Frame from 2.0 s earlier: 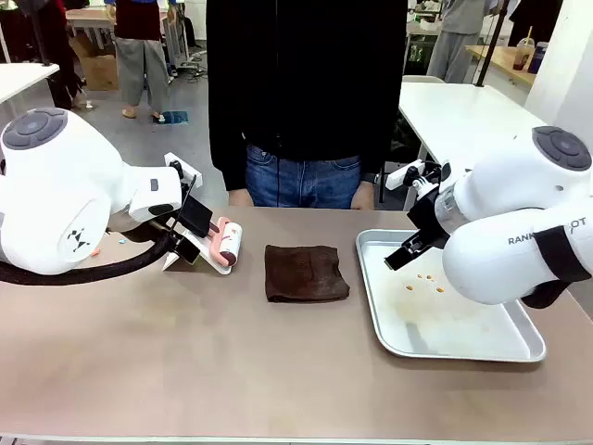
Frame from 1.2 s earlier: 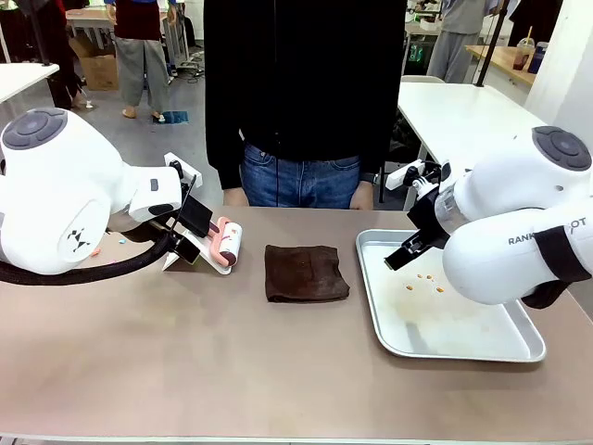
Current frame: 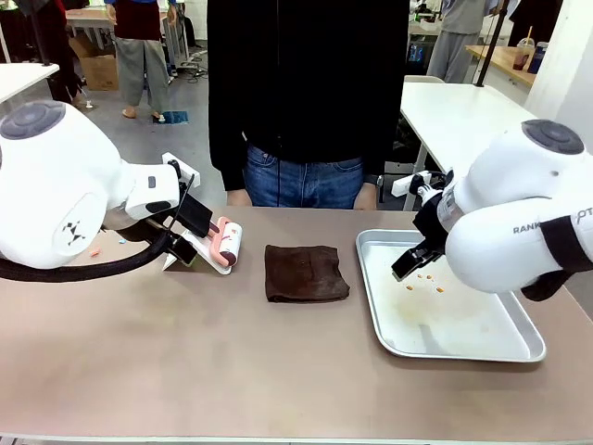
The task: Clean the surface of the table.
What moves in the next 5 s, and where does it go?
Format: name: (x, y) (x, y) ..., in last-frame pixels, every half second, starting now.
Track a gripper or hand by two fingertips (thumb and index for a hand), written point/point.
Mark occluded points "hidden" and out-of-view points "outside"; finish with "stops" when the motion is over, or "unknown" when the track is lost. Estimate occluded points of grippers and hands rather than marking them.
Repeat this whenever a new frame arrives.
robot's left gripper: (190, 263)/(158, 242) (176, 245)/(143, 240) (58, 172)/(52, 201) outside outside outside (13, 124)/(5, 159) (115, 146)/(91, 167) (165, 185)/(136, 199) (171, 189)/(142, 204) (176, 193)/(147, 209)
robot's right gripper: (428, 257)/(395, 274) (437, 271)/(399, 268) (489, 232)/(473, 191) outside outside outside (573, 200)/(558, 156) (441, 219)/(406, 191) (382, 261)/(342, 242) (370, 267)/(331, 248) (370, 264)/(329, 252)

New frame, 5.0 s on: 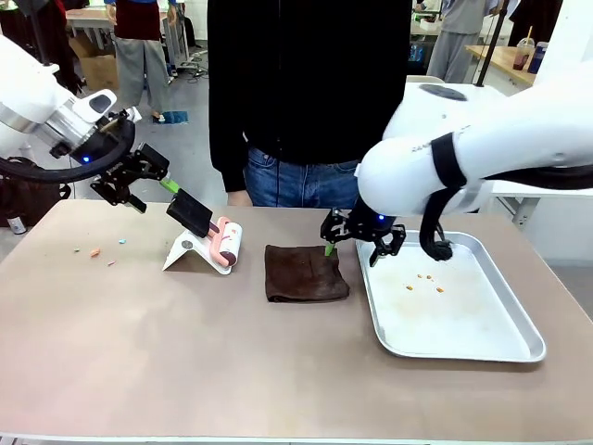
pink lint roller with black handle: (209, 229) (209, 229) (209, 229) (209, 229) (209, 229) (209, 229) (209, 229) (209, 229) (208, 223) (190, 210) (151, 198)
brown cloth: (305, 273) (305, 273) (305, 273) (305, 273) (305, 273) (305, 273) (304, 273) (304, 273) (303, 270) (308, 259) (322, 243)
robot's left gripper: (176, 193)/(147, 209) (195, 194)/(167, 215) (205, 195)/(177, 218) (207, 195)/(180, 218) (206, 195)/(178, 218) (196, 210)/(192, 214) (194, 206)/(185, 213) (193, 206)/(186, 212) (192, 202)/(185, 208) (185, 184)/(179, 191) (133, 172)/(131, 181)
robot's right gripper: (370, 264)/(329, 252) (345, 261)/(306, 254) (341, 267)/(302, 263) (342, 271)/(303, 269) (340, 270)/(301, 267) (324, 271)/(312, 270) (321, 268)/(309, 267) (317, 268)/(312, 267) (317, 266)/(313, 266) (311, 241)/(307, 238) (320, 224)/(318, 220)

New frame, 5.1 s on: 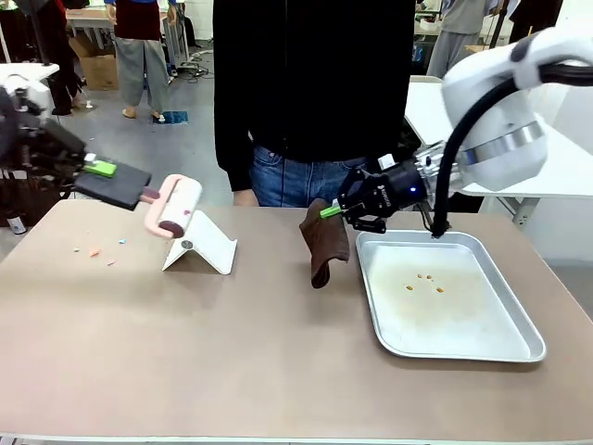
pink lint roller with black handle: (144, 196) (59, 214) (2, 222) (7, 207) stops
brown cloth: (324, 240) (379, 243) (467, 221) (507, 229) (514, 231) (512, 231) (512, 231) (512, 231) (511, 232) (501, 241) (480, 255)
hand on the right: outside (357, 217)/(361, 231) (357, 217)/(361, 231) (356, 217)/(361, 231) (355, 217)/(360, 231) (354, 217)/(359, 231) (353, 193)/(349, 204) (385, 180)/(414, 206) stops
robot's left gripper: (116, 174)/(115, 182) (5, 196)/(8, 206) outside outside stops
robot's right gripper: (323, 223)/(321, 218) (379, 225)/(378, 220) (477, 203)/(478, 197) (523, 212)/(525, 206) (522, 214)/(523, 208) (522, 214)/(523, 208) (522, 214)/(523, 208) (522, 214)/(523, 208) (522, 214)/(523, 208) (507, 225)/(507, 219) (484, 242)/(481, 238)

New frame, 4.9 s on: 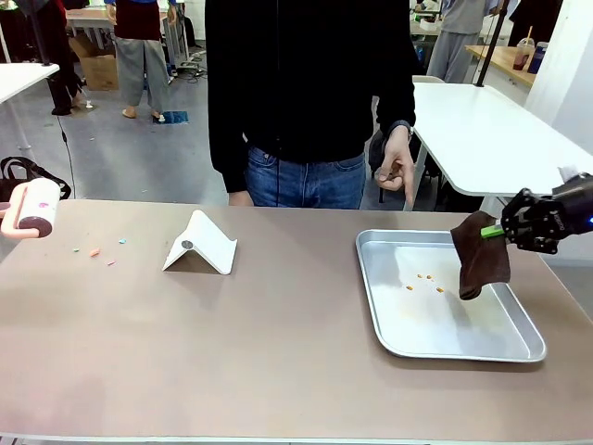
brown cloth: (480, 254) (478, 261) (466, 275) (450, 282) (427, 284) (410, 285) (424, 281) (437, 278) (443, 268) (446, 254) (455, 236)
hand on the left: (254, 221)/(246, 235) (249, 221)/(242, 235) (249, 222)/(242, 235) (246, 222)/(238, 236) (237, 225)/(229, 238) (230, 226)/(222, 239) (229, 227)/(222, 240) (228, 228)/(221, 241) (241, 227)/(233, 240) (262, 226)/(255, 239) (276, 223)/(269, 236)
hand on the right: (381, 180)/(410, 207) (377, 180)/(407, 207) (375, 181)/(405, 207) (372, 183)/(401, 208) (357, 197)/(373, 216) (346, 209)/(351, 223) (346, 210)/(352, 224) (347, 212)/(352, 226) (355, 215)/(359, 228) (367, 219)/(371, 232) (373, 222)/(377, 235)
robot's right gripper: (485, 240)/(483, 235) (482, 246)/(478, 243) (467, 265)/(463, 264) (439, 275)/(435, 274) (407, 277)/(403, 274) (387, 279)/(383, 277) (400, 274)/(396, 272) (434, 268)/(430, 265) (454, 264)/(451, 261) (446, 241)/(444, 237) (463, 220)/(463, 215)

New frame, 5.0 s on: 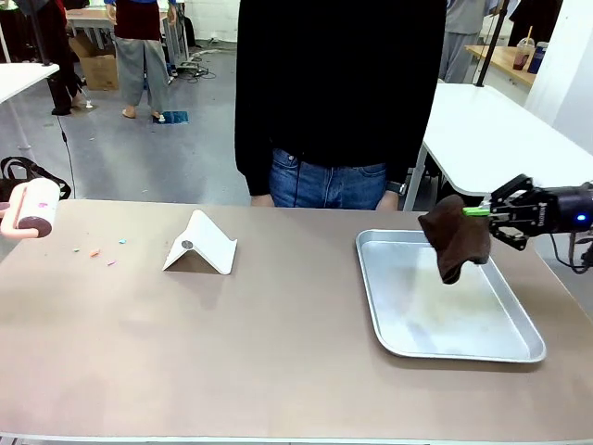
pink lint roller with black handle: (9, 208) (9, 208) (9, 208) (9, 208) (9, 208) (9, 209) (10, 218) (13, 240) (19, 252) (35, 250) (53, 245)
brown cloth: (455, 236) (511, 225) (536, 223) (540, 227) stops
hand on the left: (276, 223)/(269, 236) (266, 223)/(259, 236) stops
hand on the right: (373, 222)/(377, 235) (362, 220)/(365, 233) stops
robot's left gripper: outside outside outside outside outside outside outside outside outside outside (4, 238)/(0, 247)
robot's right gripper: (463, 220)/(463, 215) (520, 203)/(522, 197) (552, 211)/(555, 205) stops

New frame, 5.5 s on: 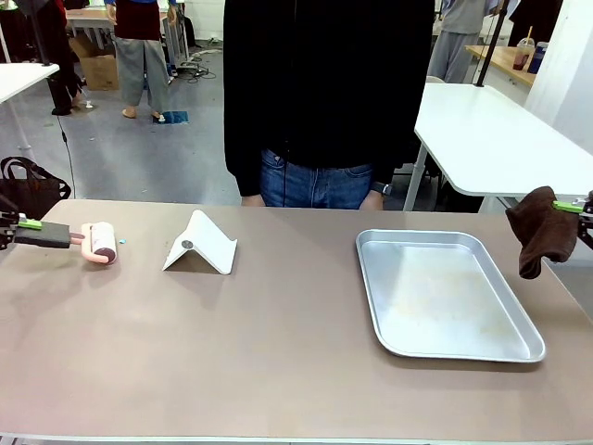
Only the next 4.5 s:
pink lint roller with black handle: (70, 239) (90, 234) (114, 230) (97, 213) (54, 216) (15, 228) (2, 235) stops
colored paper scraps: (108, 248) (119, 237) (146, 232) (132, 216) (95, 217) (41, 225) (16, 230) stops
robot's left gripper: (40, 228)/(37, 237) (64, 221)/(61, 229) (90, 217)/(87, 225) (72, 200)/(69, 208) (17, 184)/(17, 193) outside outside outside outside outside

